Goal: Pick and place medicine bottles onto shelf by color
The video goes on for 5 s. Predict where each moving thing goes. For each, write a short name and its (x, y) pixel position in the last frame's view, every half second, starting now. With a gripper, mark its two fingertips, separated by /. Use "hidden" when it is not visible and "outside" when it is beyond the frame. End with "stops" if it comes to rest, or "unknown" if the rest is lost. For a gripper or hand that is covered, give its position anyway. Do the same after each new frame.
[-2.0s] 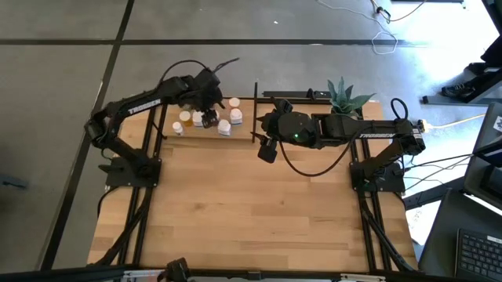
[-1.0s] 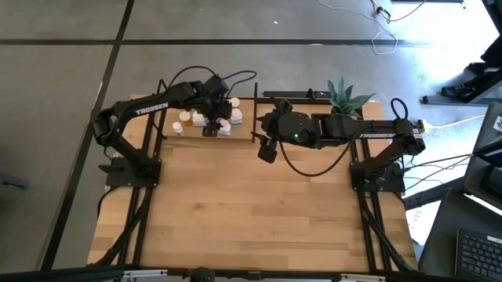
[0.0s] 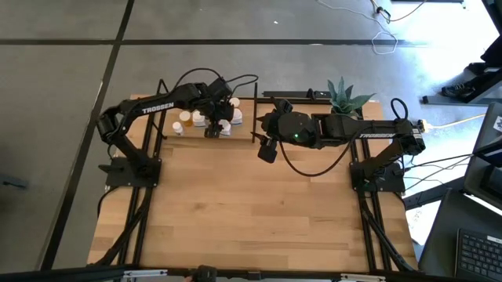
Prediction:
white medicine bottle: (224, 128) (225, 128) (225, 128) (226, 128) (229, 130) (232, 128) (235, 127) stops
robot's left gripper: (226, 116)/(224, 128) (227, 118)/(226, 130) (228, 118)/(226, 129) (228, 119)/(226, 128) (232, 121)/(231, 131) (236, 120)/(236, 130) (235, 118)/(236, 128) (237, 121)/(238, 130) stops

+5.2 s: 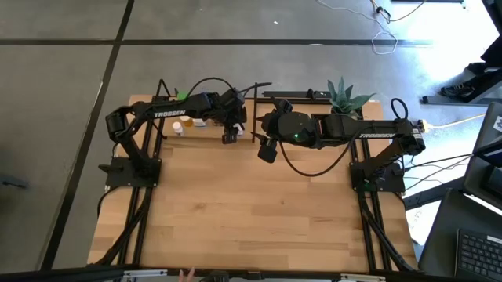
robot's left gripper: (239, 120)/(240, 129) (239, 118)/(239, 129) (239, 116)/(239, 128) (240, 116)/(240, 129) (241, 111)/(242, 124) (227, 106)/(230, 120) (193, 115)/(196, 124) (161, 122)/(162, 125) (129, 120)/(129, 120) (134, 126)/(134, 126) (136, 125)/(136, 125)
robot's right gripper: (251, 133)/(257, 120) (251, 133)/(257, 120) (251, 133)/(257, 120) (251, 133)/(257, 120) (251, 133)/(257, 120) (251, 132)/(257, 119) (251, 132)/(256, 119) (251, 132)/(256, 119) (245, 130)/(251, 118) (251, 127)/(254, 122) (273, 115)/(273, 115)

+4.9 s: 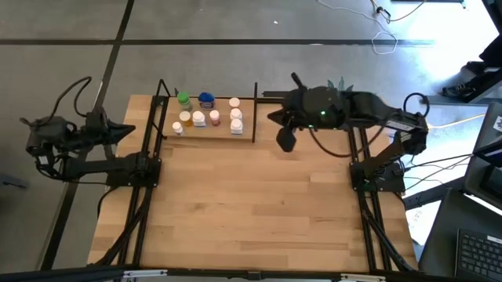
robot's left gripper: (136, 126)/(136, 126) (144, 126)/(144, 127) (167, 129)/(167, 130) (180, 133)/(180, 133) (189, 137)/(189, 137) (198, 145)/(198, 145) stops
robot's right gripper: (266, 118)/(267, 118) (299, 106)/(299, 106) (325, 114)/(325, 114) (348, 126)/(348, 126) (351, 135)/(351, 135) (333, 149)/(333, 149) (317, 160)/(317, 160) stops

